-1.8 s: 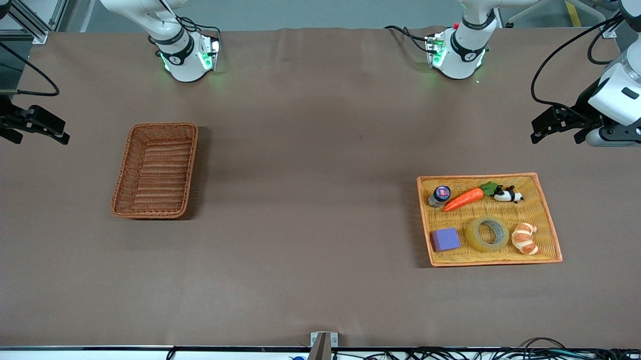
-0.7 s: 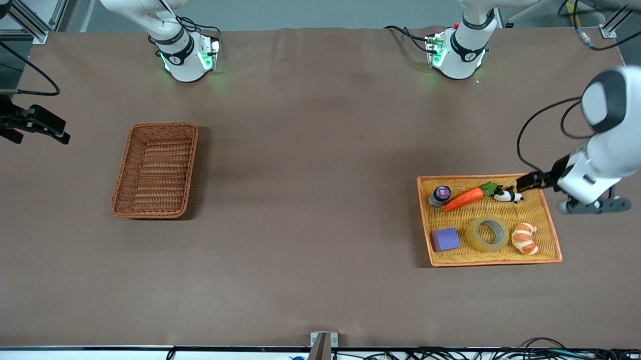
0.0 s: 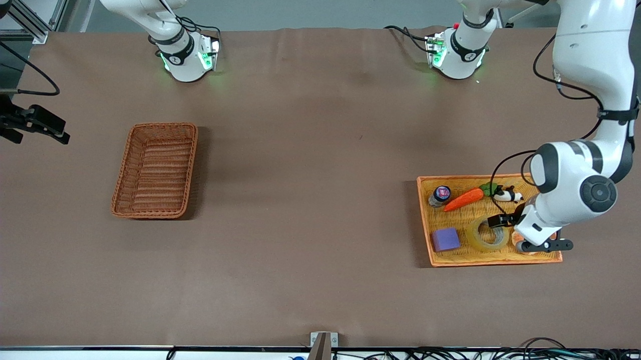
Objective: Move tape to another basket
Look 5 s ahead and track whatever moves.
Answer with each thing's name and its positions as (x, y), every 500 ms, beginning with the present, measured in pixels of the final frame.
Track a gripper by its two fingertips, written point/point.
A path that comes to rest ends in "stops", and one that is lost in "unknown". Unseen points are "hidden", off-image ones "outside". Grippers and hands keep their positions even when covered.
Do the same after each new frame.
yellow tape roll: (487, 234) (487, 234) (491, 235) (494, 236) (495, 236) (419, 205) (345, 185) (301, 181) (288, 184) (278, 186) (278, 186)
robot's left gripper: (493, 225)/(521, 223) (488, 234)/(516, 232) (483, 231)/(508, 228) (496, 233)/(502, 232) (507, 235)/(514, 234) (435, 201)/(443, 201) (355, 189)/(362, 190) (301, 173)/(308, 174) (286, 183)/(292, 184) (278, 184)/(300, 189) (311, 180)/(343, 184)

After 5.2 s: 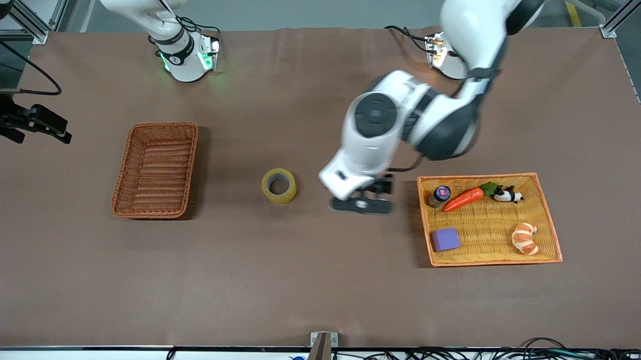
yellow tape roll: (278, 186) (278, 186) (278, 186) (278, 186) (278, 186) (278, 186) (279, 186) (280, 186) (273, 191) (203, 186) (188, 180)
robot's left gripper: (339, 191)/(373, 193) (429, 208)/(468, 209) (498, 201)/(537, 200) (516, 166)/(555, 168) (514, 153)/(552, 154) (511, 149)/(549, 151) (512, 150)/(550, 151) (511, 150)/(550, 152) (527, 144)/(568, 145) (533, 146)/(574, 146) (534, 147)/(575, 147)
robot's right gripper: (24, 139)/(68, 140) (46, 141)/(90, 140) (151, 167)/(187, 166) (225, 172)/(256, 173) (252, 178)/(280, 178) (253, 181)/(279, 180) (255, 185)/(279, 184) (260, 188)/(270, 188) (256, 190)/(262, 191) (184, 190)/(192, 190) (137, 177)/(144, 176)

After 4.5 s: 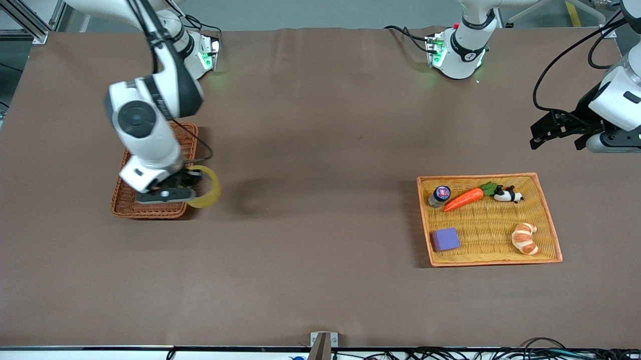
yellow tape roll: (199, 186) (187, 180) (175, 173) (164, 168) stops
robot's right gripper: (179, 190)/(187, 189) (136, 177)/(143, 176) (140, 170)/(146, 169) (144, 171)/(151, 170) (113, 186)/(140, 182) (70, 175)/(105, 176) (4, 133)/(46, 138) (10, 125)/(54, 129) (14, 129)/(57, 133) stops

